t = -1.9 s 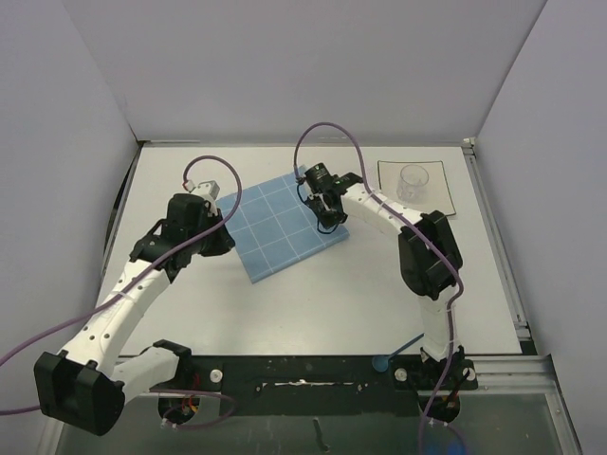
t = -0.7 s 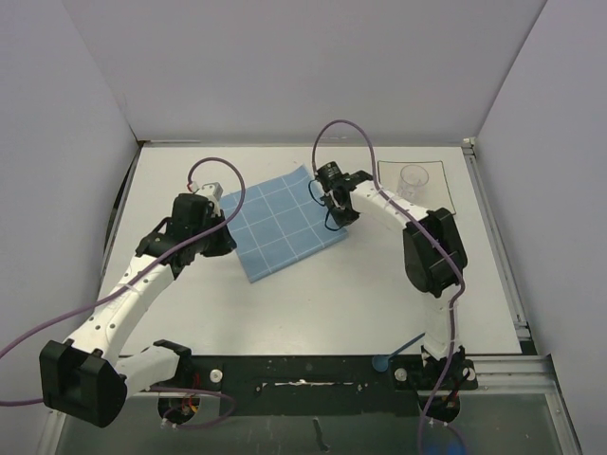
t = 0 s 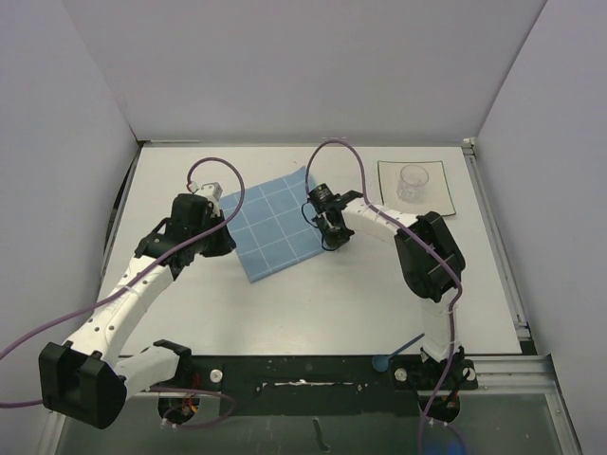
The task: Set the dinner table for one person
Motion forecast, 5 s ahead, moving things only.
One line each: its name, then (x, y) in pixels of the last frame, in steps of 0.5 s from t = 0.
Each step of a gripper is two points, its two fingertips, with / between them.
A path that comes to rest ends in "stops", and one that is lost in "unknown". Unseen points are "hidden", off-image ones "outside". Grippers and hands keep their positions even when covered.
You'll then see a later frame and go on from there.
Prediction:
blue checked placemat: (281, 222) (281, 222) (281, 222) (281, 222) (282, 223) (285, 229) (290, 238) (294, 245) (295, 244) (295, 243) (296, 239)
robot's left gripper: (233, 244)/(235, 244) (233, 245)/(235, 244) (234, 244)/(236, 244) (233, 246)/(235, 246) (235, 247)/(237, 247) (231, 243)/(232, 243) (231, 236)/(232, 236) (227, 240)/(229, 240) (223, 243)/(225, 243) stops
robot's right gripper: (337, 245)/(339, 244) (334, 247)/(336, 246) (328, 239)/(330, 238) (322, 227)/(323, 226) (337, 236)/(339, 236) (332, 257)/(334, 256) (334, 280)/(336, 279) (335, 281)/(337, 280) (339, 273)/(341, 273) (339, 273)/(341, 272) (344, 260)/(346, 260)

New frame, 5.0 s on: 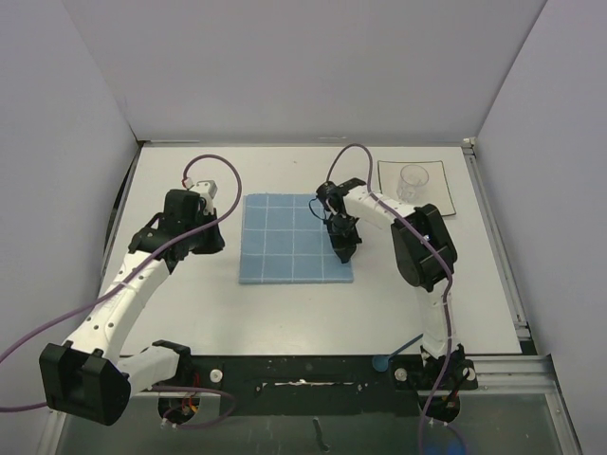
clear drinking glass: (413, 183) (413, 183) (413, 183) (413, 183) (413, 183) (413, 184) (414, 188) (414, 190) (414, 213) (406, 244) (408, 256)
robot's left gripper: (222, 243)/(224, 243) (222, 243)/(224, 243) (223, 241)/(226, 241) (216, 224)/(243, 224) (218, 223)/(245, 224) (219, 224)/(246, 225) stops
robot's right gripper: (344, 260)/(346, 260) (346, 255)/(348, 254) (335, 240)/(360, 235) (361, 169)/(384, 166) (388, 176)/(407, 176) (397, 182)/(418, 183) (396, 186)/(410, 187) (399, 185)/(402, 185) (398, 210)/(402, 210) (391, 246)/(395, 246) (392, 257)/(395, 257)

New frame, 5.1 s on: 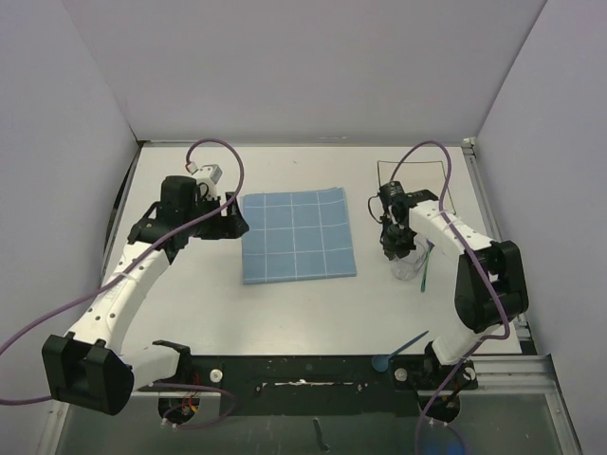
robot's left gripper: (222, 227)/(247, 227) (221, 226)/(246, 226) (220, 226)/(246, 226) (221, 226)/(246, 226) (242, 218)/(268, 216) (309, 180)/(332, 180) (340, 178)/(360, 178) (361, 196)/(379, 196) (367, 203)/(382, 199) (368, 203)/(383, 198) (363, 199)/(378, 193)
robot's right gripper: (392, 258)/(395, 258) (390, 258)/(394, 258) (387, 258)/(393, 258) (387, 256)/(397, 256) (386, 224)/(411, 225) (422, 192)/(443, 200) (429, 195)/(445, 202) (433, 196)/(449, 203) (435, 198)/(451, 206) (448, 200)/(450, 201) (454, 201)/(456, 202)

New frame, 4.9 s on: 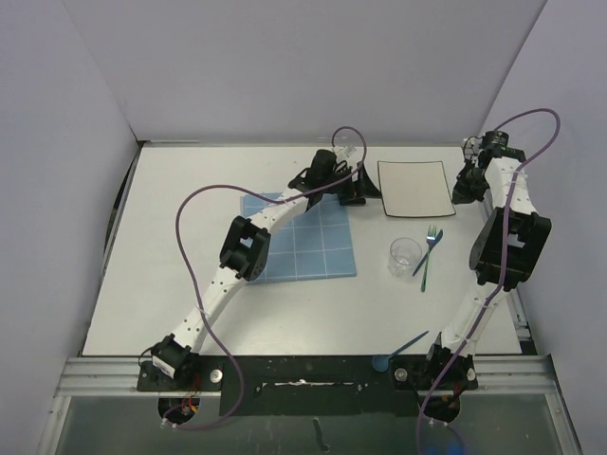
square white plate: (415, 189) (415, 189) (415, 189) (415, 189) (407, 187) (395, 183) (395, 183) (391, 177) (381, 172) (379, 171) (376, 170)
robot's left gripper: (365, 200)/(380, 195) (358, 195)/(375, 189) (359, 195)/(375, 189) (359, 195)/(375, 189) (359, 195)/(374, 188) (358, 194)/(373, 187) (358, 194)/(373, 187) (359, 195)/(373, 188) (358, 195)/(373, 188) (359, 195)/(373, 187) (358, 192)/(370, 182)
robot's right gripper: (453, 201)/(455, 202) (458, 200)/(460, 201) (463, 207)/(465, 208) (455, 205)/(457, 206) (443, 201)/(444, 202) (428, 196)/(430, 197) (442, 189)/(443, 191) (425, 186)/(427, 187) (416, 188)/(418, 190) (414, 189)/(415, 190) (409, 190)/(410, 192)

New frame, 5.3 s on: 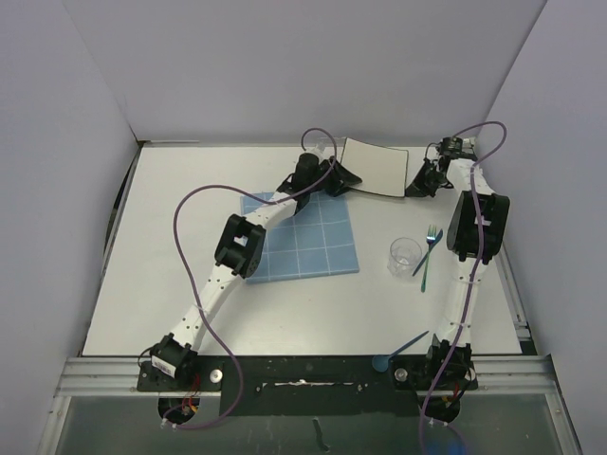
square white plate: (374, 168) (374, 166) (375, 171) (375, 180) (359, 192) (333, 198) (317, 208) (305, 211) (296, 206) (294, 212) (295, 224)
robot's left gripper: (356, 185)/(360, 180) (355, 184)/(356, 183) (354, 187)/(355, 186) (352, 194)/(353, 193) (338, 206)/(339, 206) (310, 211)/(311, 210) (295, 226)/(297, 225) (289, 228)/(291, 228) (275, 233)/(277, 232) (280, 233)/(281, 232) (280, 248)/(280, 247)
robot's right gripper: (404, 194)/(406, 195) (403, 198)/(404, 199) (400, 203)/(402, 204) (402, 209)/(403, 210) (406, 214)/(408, 215) (407, 215)/(408, 216) (401, 217)/(403, 218) (397, 218)/(398, 219) (393, 220)/(395, 221) (392, 222)/(394, 223) (387, 224)/(389, 225)

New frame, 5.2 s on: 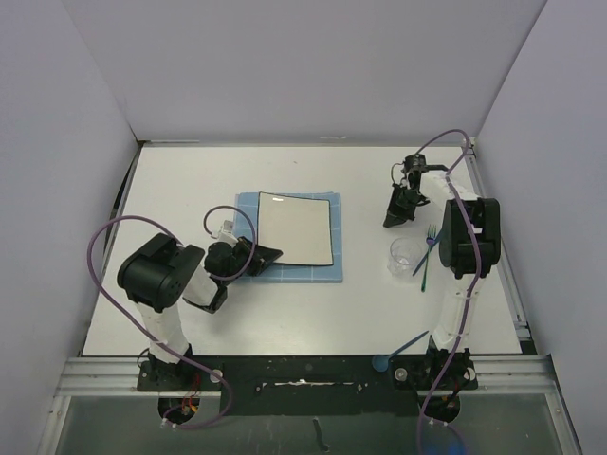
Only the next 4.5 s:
robot's left gripper: (280, 251)/(281, 250) (278, 251)/(279, 250) (276, 252)/(276, 251) (272, 255)/(277, 248) (262, 244)/(266, 237) (258, 248)/(265, 242) (269, 259)/(275, 253) (271, 257)/(277, 251) (268, 253)/(274, 247) (266, 257)/(272, 251)
robot's right gripper: (386, 225)/(388, 225) (386, 226)/(388, 226) (386, 226)/(388, 226) (385, 226)/(386, 226) (381, 227)/(383, 227) (378, 229)/(380, 230) (369, 230)/(371, 231) (343, 217)/(345, 217) (298, 239)/(300, 239) (294, 242)/(296, 242)

